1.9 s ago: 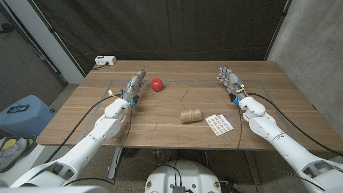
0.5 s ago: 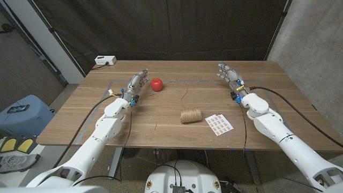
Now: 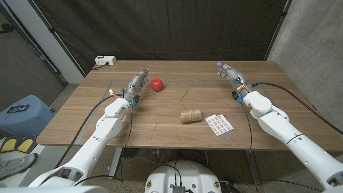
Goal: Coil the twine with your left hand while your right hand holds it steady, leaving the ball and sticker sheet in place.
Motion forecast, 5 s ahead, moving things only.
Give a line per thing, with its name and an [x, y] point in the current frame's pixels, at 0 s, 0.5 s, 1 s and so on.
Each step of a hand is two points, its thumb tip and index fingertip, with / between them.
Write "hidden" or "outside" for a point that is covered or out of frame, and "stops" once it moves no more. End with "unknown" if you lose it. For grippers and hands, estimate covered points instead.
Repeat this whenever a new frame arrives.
right robot hand: [219, 69]/[218, 63] [218, 67]/[215, 63] [215, 66]/[213, 62] [210, 68]/[210, 62] [206, 72]/[207, 63] [204, 79]/[204, 67] [205, 85]/[203, 71] [205, 90]/[201, 74] [204, 94]/[198, 78] [202, 98]/[197, 81] [200, 101]/[195, 84]

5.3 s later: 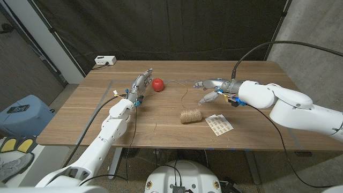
right robot hand: [199, 103]/[193, 86] [197, 106]/[193, 88] [195, 108]/[190, 92] [194, 110]/[190, 95] [193, 112]/[189, 97] [192, 114]/[189, 99] [193, 116]/[190, 102] [193, 118]/[190, 103] [193, 119]/[190, 105] stops

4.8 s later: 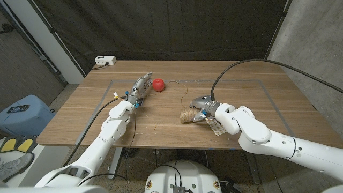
spool of twine: [190, 115] [191, 115] [192, 116] [193, 115] [193, 115] [194, 113] [193, 110] [195, 107] [196, 104] [197, 101] [196, 98]
left robot hand: [150, 78]/[152, 72] [150, 78]/[152, 73] [150, 78]/[152, 73] [150, 78]/[152, 73] [150, 79]/[152, 73] [152, 79]/[154, 73] [154, 77]/[155, 72] [156, 76]/[157, 70] [158, 74]/[159, 67] [160, 73]/[161, 65] [164, 69]/[166, 61]
right robot hand: [193, 121]/[190, 107] [194, 121]/[191, 107] [195, 121]/[192, 107] [196, 121]/[192, 107] [197, 120]/[193, 106] [198, 119]/[193, 104] [197, 116]/[193, 101] [198, 113]/[195, 98] [199, 111]/[196, 96] [200, 108]/[197, 93] [200, 105]/[197, 90]

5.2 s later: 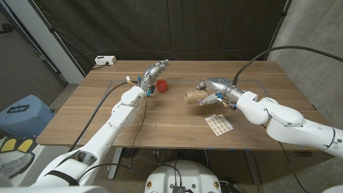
spool of twine: [196, 96] [196, 95] [197, 92] [198, 89] [199, 85] [198, 82] [197, 79] [196, 76] [196, 72] [195, 69] [194, 68]
left robot hand: [165, 68]/[168, 60] [168, 67]/[173, 60] [171, 67]/[175, 60] [173, 69]/[177, 62] [175, 71]/[180, 64] [178, 74]/[183, 67] [180, 77]/[185, 69] [183, 79]/[187, 71] [185, 81]/[188, 71] [187, 82]/[190, 73] [188, 84]/[192, 75]
right robot hand: [199, 104]/[197, 88] [199, 102]/[197, 87] [200, 100]/[198, 84] [201, 96]/[200, 81] [201, 93]/[201, 78] [201, 90]/[200, 75] [199, 87]/[199, 72] [198, 84]/[198, 68] [197, 80]/[198, 64] [196, 78]/[196, 62] [195, 76]/[195, 60]

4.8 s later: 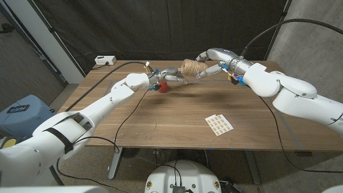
spool of twine: [194, 68] [193, 67] [193, 66] [194, 66] [193, 64] [193, 62] [192, 60] [193, 59] stops
left robot hand: [188, 83]/[191, 74] [189, 85]/[193, 76] [192, 86]/[196, 77] [194, 87]/[199, 78] [195, 87]/[200, 80] [196, 87]/[200, 81] [197, 88]/[200, 81] [198, 88]/[201, 82] [199, 86]/[201, 84] stops
right robot hand: [196, 77]/[196, 61] [195, 76]/[195, 60] [195, 76]/[195, 59] [195, 74]/[195, 58] [194, 73]/[195, 57] [194, 71]/[194, 55] [194, 69]/[194, 53] [194, 67]/[195, 52] stops

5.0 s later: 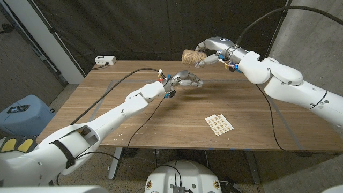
spool of twine: [195, 58] [195, 57] [196, 56] [197, 56] [197, 55] [198, 55] [199, 54] [200, 54] [201, 55] stops
left robot hand: [201, 85]/[203, 84] [203, 87]/[205, 85] [204, 87]/[206, 85] [205, 87]/[207, 86] [206, 87]/[208, 86] [207, 87]/[209, 86] [207, 87]/[210, 86] [209, 87]/[211, 86] [210, 87]/[213, 86] [211, 87]/[214, 85] [212, 86]/[215, 84]
right robot hand: [196, 66]/[196, 51] [196, 65]/[197, 50] [197, 64]/[198, 49] [198, 63]/[198, 49] [199, 63]/[199, 48] [199, 62]/[199, 48] [199, 61]/[200, 47] [200, 60]/[201, 47] [201, 60]/[201, 48] stops

